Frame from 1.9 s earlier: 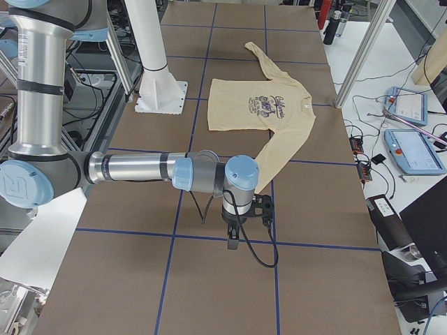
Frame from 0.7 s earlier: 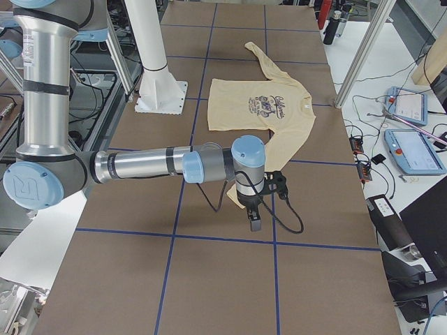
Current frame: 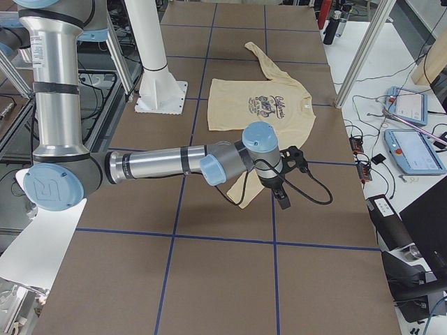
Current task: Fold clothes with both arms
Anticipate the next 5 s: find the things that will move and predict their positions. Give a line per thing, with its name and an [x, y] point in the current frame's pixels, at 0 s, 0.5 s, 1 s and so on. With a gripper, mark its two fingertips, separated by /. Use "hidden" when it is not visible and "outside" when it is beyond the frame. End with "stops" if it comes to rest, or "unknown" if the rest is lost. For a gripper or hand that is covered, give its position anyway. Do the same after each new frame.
robot's right gripper: [271, 180]/[282, 200] [264, 166]/[269, 185] [249, 181]/[253, 200] [245, 189]/[249, 206] [243, 194]/[247, 209] [242, 197]/[246, 210] [243, 200]/[245, 208] [244, 201]/[245, 203] [249, 194]/[249, 194] [269, 164]/[269, 164] [285, 121]/[285, 121]

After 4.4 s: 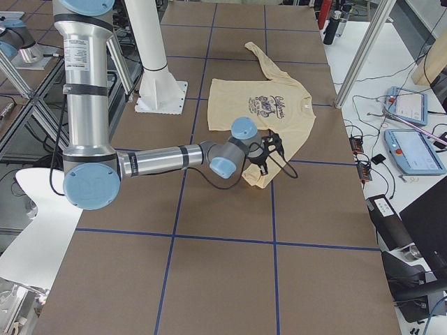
yellow long-sleeve shirt: [267, 114] [267, 112] [266, 109] [265, 106] stops
robot's left gripper: outside outside outside outside outside outside outside [275, 3]/[270, 8] [266, 20]/[262, 25] [257, 33]/[255, 38] [255, 39]/[254, 42]
robot's right gripper: [266, 170]/[266, 170] [284, 126]/[284, 126] [290, 96]/[290, 96] [289, 73]/[289, 73] [283, 68]/[283, 68] [280, 67]/[280, 68] [282, 58]/[283, 67] [284, 69]/[286, 80] [277, 97]/[281, 110] [269, 106]/[274, 120] [269, 107]/[273, 121]

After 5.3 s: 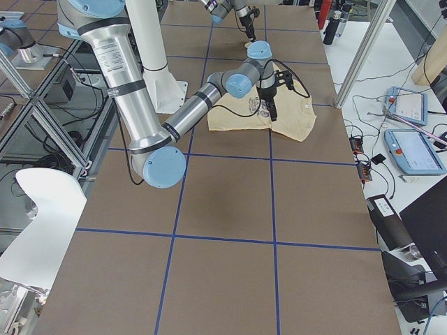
robot's left gripper: [255, 40]/[253, 43] [253, 42]/[252, 45] [252, 43]/[251, 45] [252, 44]/[251, 45] [253, 44]/[253, 44] [268, 50]/[268, 50] [279, 56]/[279, 56] [287, 71]/[287, 71] [286, 84]/[286, 84] [287, 97]/[287, 97] [287, 101]/[288, 103]

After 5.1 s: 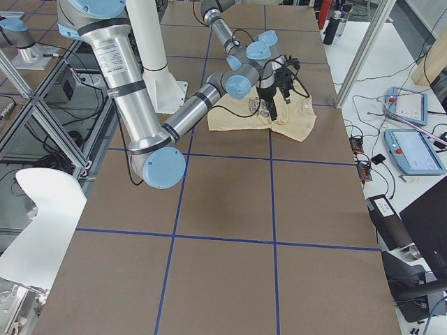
robot's left gripper: [287, 101]/[288, 103] [277, 89]/[277, 94] [258, 64]/[256, 69] [238, 64]/[236, 69] [218, 74]/[217, 80] [214, 78]/[212, 83] [213, 79]/[212, 83] [215, 79]/[214, 83] stops
robot's right gripper: [269, 105]/[274, 120] [266, 102]/[269, 117] [251, 95]/[250, 109] [224, 101]/[222, 114] [219, 101]/[217, 114] stops

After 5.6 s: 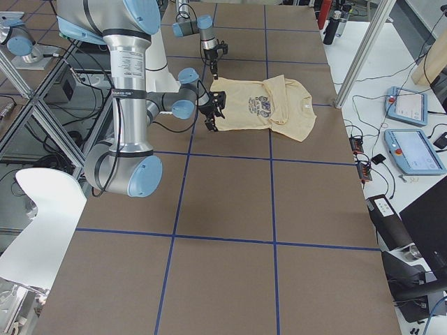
yellow long-sleeve shirt: [263, 107] [263, 107] [263, 107] [263, 107] [263, 107] [261, 107] [251, 103] [242, 100] [234, 101] [231, 104] [236, 106]
robot's left gripper: [216, 79]/[216, 80] [217, 79]/[217, 79] [218, 79]/[218, 79] [218, 79]/[218, 79] [218, 79]/[218, 79] [218, 79]/[218, 79] [218, 77]/[218, 77] [207, 61]/[207, 61] [185, 55]/[185, 55] [213, 59]/[213, 60] [240, 56]/[240, 57]
robot's right gripper: [218, 116]/[217, 130] [217, 125]/[215, 135] [214, 124]/[213, 133] [210, 125]/[209, 132] [208, 127]/[207, 133] [208, 129]/[208, 129] [213, 125]/[213, 125] [199, 104]/[199, 104] [173, 83]/[173, 83] [206, 90]/[206, 90] [237, 97]/[237, 97]

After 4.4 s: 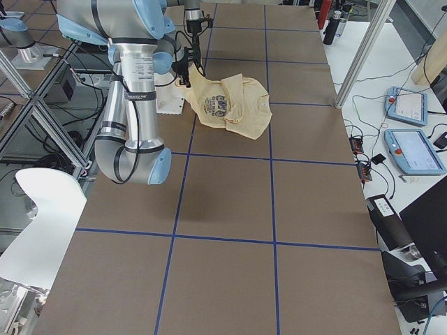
yellow long-sleeve shirt: [230, 104] [236, 106] [241, 108] [243, 109] stops
robot's left gripper: [207, 59]/[207, 59] [238, 57]/[238, 57] [247, 62]/[247, 62] [254, 75]/[254, 75] [259, 75]/[259, 75] [262, 69]/[262, 73] [251, 59]/[250, 65] [226, 73]/[225, 78] [214, 81]/[213, 85] [221, 78]/[221, 82] [225, 77]/[224, 81]
robot's right gripper: [200, 89]/[200, 89] [234, 96]/[234, 96] [251, 106]/[251, 106] [261, 119]/[261, 119] [268, 122]/[268, 122] [272, 116]/[270, 124] [269, 108]/[269, 120] stops

